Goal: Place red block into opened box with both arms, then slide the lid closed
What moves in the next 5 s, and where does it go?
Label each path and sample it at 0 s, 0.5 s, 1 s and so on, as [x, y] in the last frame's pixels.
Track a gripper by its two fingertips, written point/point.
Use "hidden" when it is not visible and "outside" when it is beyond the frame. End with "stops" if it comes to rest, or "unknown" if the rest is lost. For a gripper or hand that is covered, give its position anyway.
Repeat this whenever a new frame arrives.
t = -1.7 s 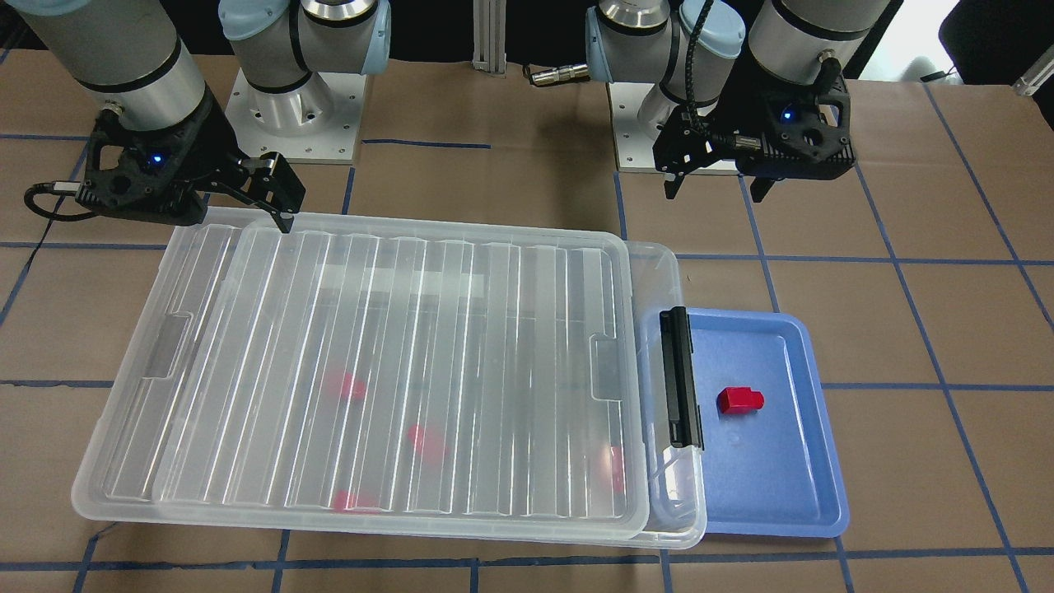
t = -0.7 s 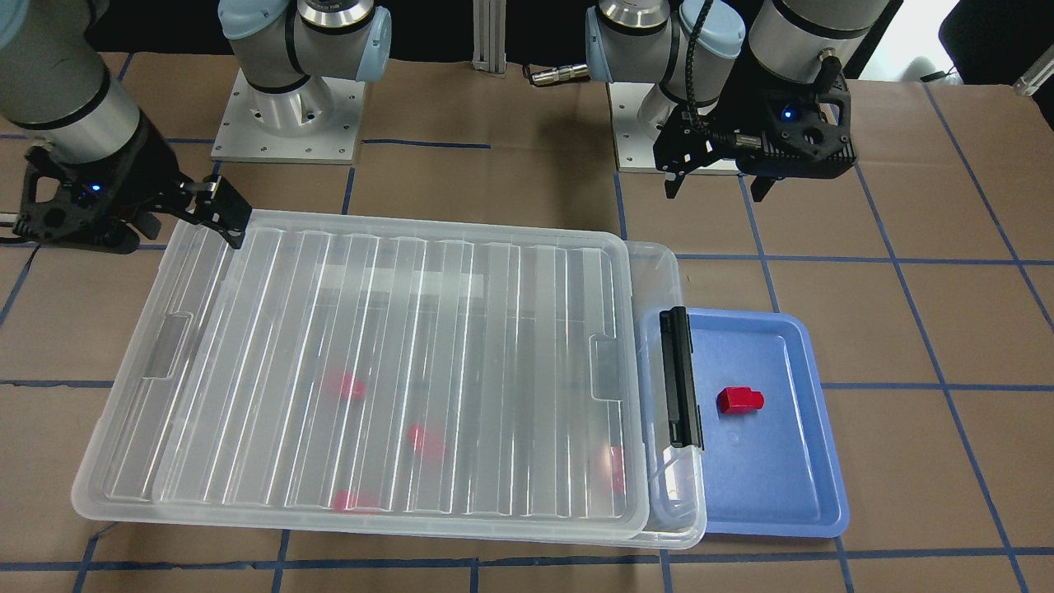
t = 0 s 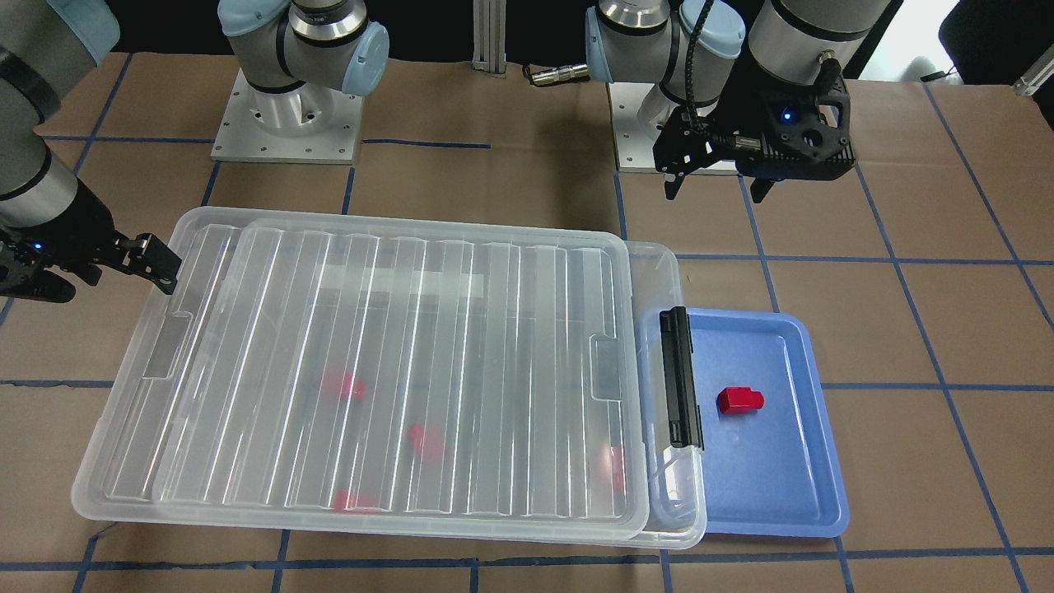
clear plastic lid: [380, 372] [362, 370] [345, 369] [324, 367] [295, 365] [265, 364] [240, 362] stops
robot's left gripper: [750, 198]/[671, 194] [748, 200]/[670, 196] [749, 201]/[671, 198] [749, 202]/[671, 198] [753, 213]/[675, 197] [786, 239]/[717, 196] [818, 268]/[775, 207] [810, 296]/[791, 230] [811, 343]/[797, 277] [785, 391]/[773, 330] [758, 414]/[748, 357]
robot's right gripper: [172, 287]/[102, 279] [170, 294]/[100, 289] [148, 297]/[73, 300] [115, 293]/[38, 301] [81, 291]/[2, 299] [49, 289]/outside [12, 282]/outside outside [94, 249]/outside [255, 246]/[170, 230] [275, 247]/[191, 237]

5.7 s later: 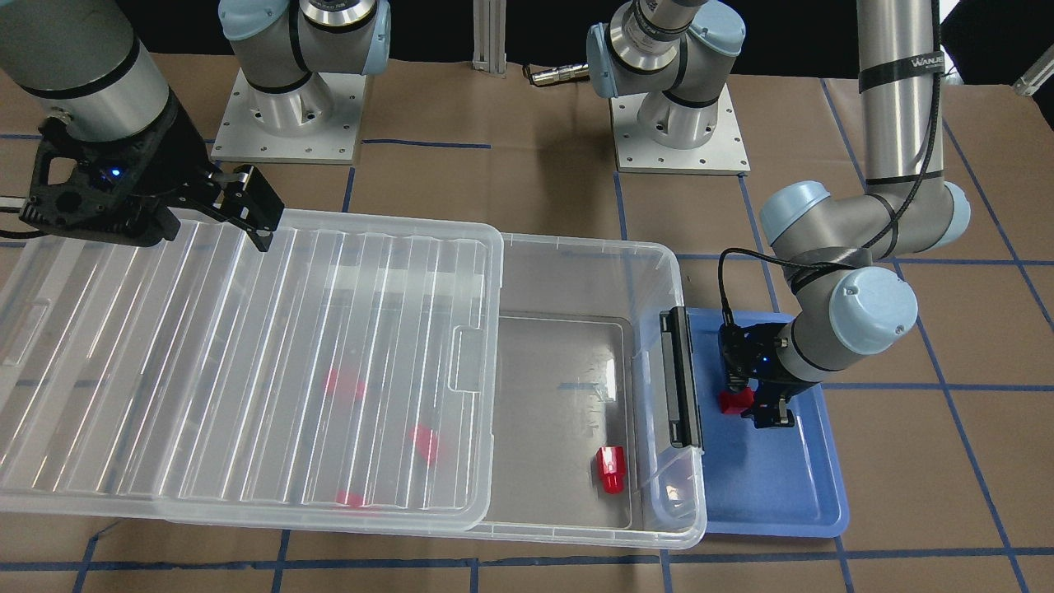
clear plastic lid: [240, 362] [240, 362] [240, 362] [240, 362] [240, 362] [240, 362] [240, 362] [243, 363] [249, 363] [255, 364] [278, 365]
red block: [739, 400] [747, 396] [739, 387] [691, 363] [643, 339] [601, 327] [585, 365] [576, 386] stops
robot's left gripper: [746, 416]/[740, 371] [746, 407]/[743, 386] [763, 391]/[759, 369] [761, 327]/[756, 303] [669, 305]/[665, 281] [604, 338]/[603, 315] [583, 385]/[583, 364] [579, 397]/[579, 374] [590, 405]/[588, 350] [619, 337]/[610, 273] [671, 280]/[634, 218]
robot's right gripper: [265, 244]/[180, 233] [258, 243]/[172, 231] [261, 243]/[175, 232] [261, 243]/[176, 232] [255, 246]/[168, 236] [149, 255]/[58, 250] [3, 259]/outside outside outside outside [37, 310]/outside

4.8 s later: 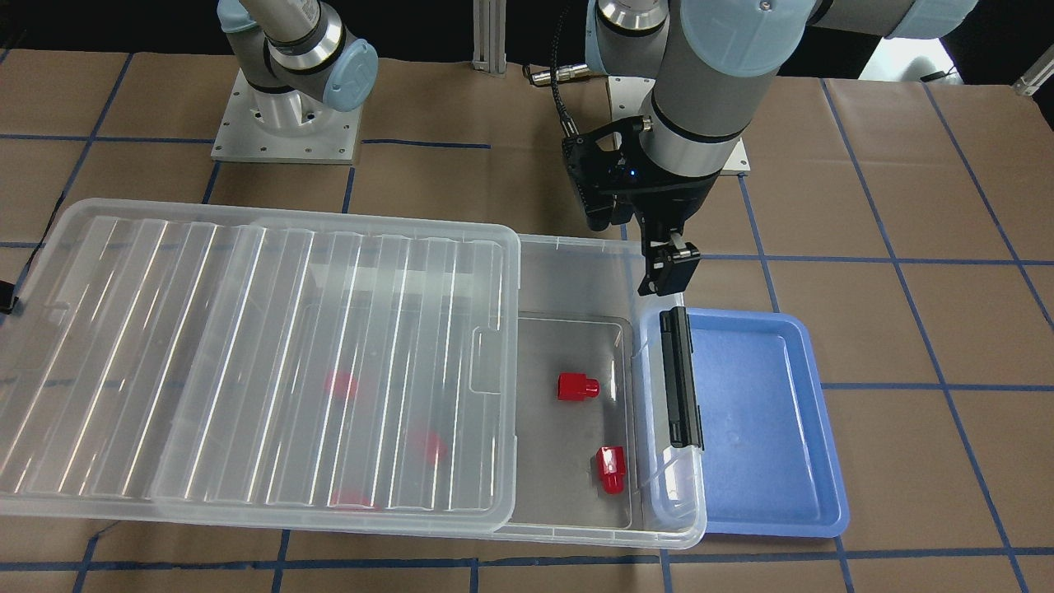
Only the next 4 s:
clear plastic lid: [259, 364] [311, 366] [364, 369] [409, 371] [432, 372] stops
robot's left gripper: [645, 293]/[621, 229] [719, 260]/[661, 209] [742, 232]/[663, 211] [743, 216]/[663, 218] [747, 212]/[667, 216] [752, 208]/[671, 211] [751, 205]/[669, 207] [743, 206]/[663, 206] [741, 206]/[660, 205]
robot's right gripper: [19, 309]/outside [73, 307]/[3, 309] [127, 307]/[59, 309] [173, 305]/[106, 307] [191, 305]/[122, 307] [142, 279]/[60, 276] [194, 242]/[108, 229] [261, 218]/[176, 200] [273, 211]/[191, 193]

